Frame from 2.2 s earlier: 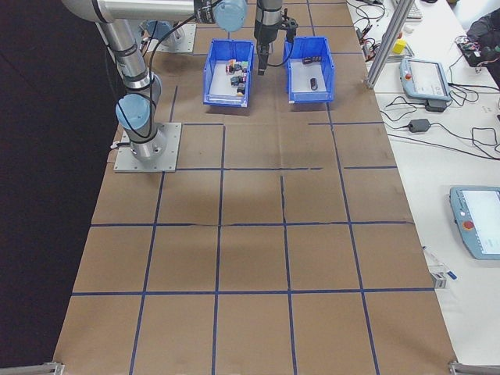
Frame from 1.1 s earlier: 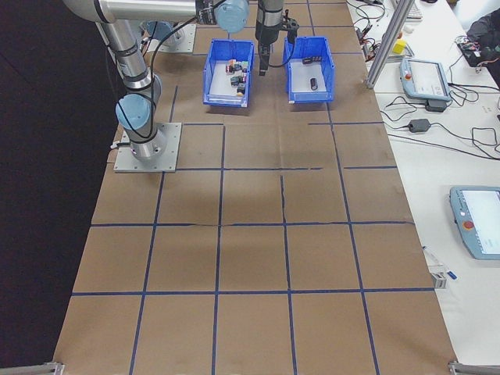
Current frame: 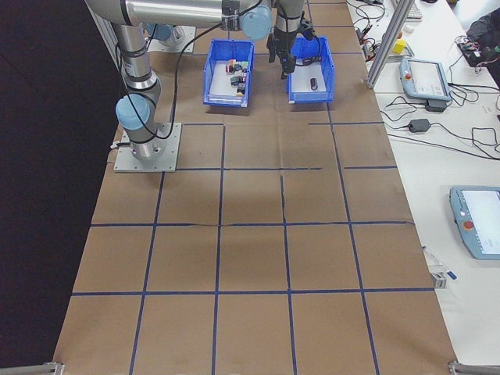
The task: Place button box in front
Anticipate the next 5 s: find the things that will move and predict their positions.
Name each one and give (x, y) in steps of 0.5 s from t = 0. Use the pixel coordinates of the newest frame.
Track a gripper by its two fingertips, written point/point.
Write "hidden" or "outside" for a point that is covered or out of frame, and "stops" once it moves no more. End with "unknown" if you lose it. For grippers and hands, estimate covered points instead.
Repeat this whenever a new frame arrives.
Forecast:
blue bin with push buttons: (229, 73) (229, 73) (229, 73) (229, 73) (229, 73) (229, 73) (229, 73) (228, 73) (227, 73) (227, 73) (249, 56)
blue bin with dark cylinders: (309, 70) (309, 70) (309, 70) (309, 70) (310, 69) (310, 69) (311, 69) (317, 79) (327, 94) (336, 108) (316, 120)
right gripper: (284, 78)/(271, 63) (292, 67)/(275, 57) (299, 56)/(278, 52) (303, 48)/(280, 48) (299, 49)/(278, 50) (296, 52)/(283, 53) (294, 55)/(287, 56) (299, 65)/(295, 65) (308, 76)/(303, 76) (317, 88)/(312, 88) (296, 99)/(291, 99)
left gripper: outside outside outside outside (197, 35)/(218, 36) (199, 44)/(220, 44) (200, 52)/(221, 53) (202, 56)/(219, 57) (204, 58)/(215, 58) (205, 60)/(210, 60) (227, 45)/(231, 45)

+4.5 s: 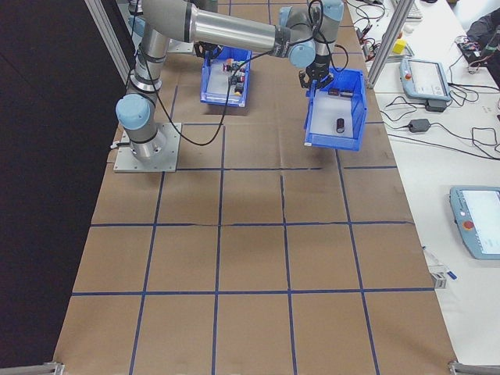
blue bin with push buttons: (227, 73) (249, 56) (271, 48) (290, 55) (310, 63) (316, 69) (314, 71) stops
blue bin with dark cylinders: (336, 109) (315, 120) (301, 128) (298, 129) (295, 131) (293, 132) (286, 130) (275, 126) (263, 122) (255, 111) (249, 94)
right gripper: (317, 88)/(312, 88) (295, 99)/(291, 99) (280, 107)/(275, 107) (277, 109)/(272, 109) (273, 111)/(268, 111) (271, 113)/(266, 113) (264, 111)/(260, 111) (253, 107)/(249, 107) (241, 103)/(237, 103) (233, 94)/(229, 94) (227, 80)/(222, 80)
left gripper: (205, 60)/(210, 60) (227, 44)/(232, 44) (249, 37)/(253, 37) (269, 44)/(274, 44) (289, 51)/(294, 51) (296, 55)/(300, 55) outside outside outside outside outside

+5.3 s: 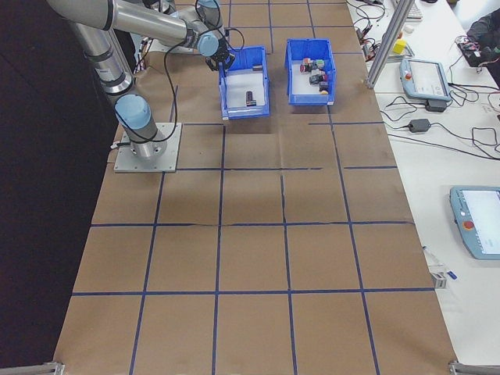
right gripper: (223, 71)/(218, 71) (221, 72)/(217, 72) (228, 70)/(215, 71) (236, 67)/(214, 70) (247, 68)/(225, 68) (258, 70)/(236, 66) (257, 72)/(243, 66) (255, 74)/(249, 66) (254, 75)/(254, 67) (251, 77)/(253, 68) (250, 77)/(252, 69)

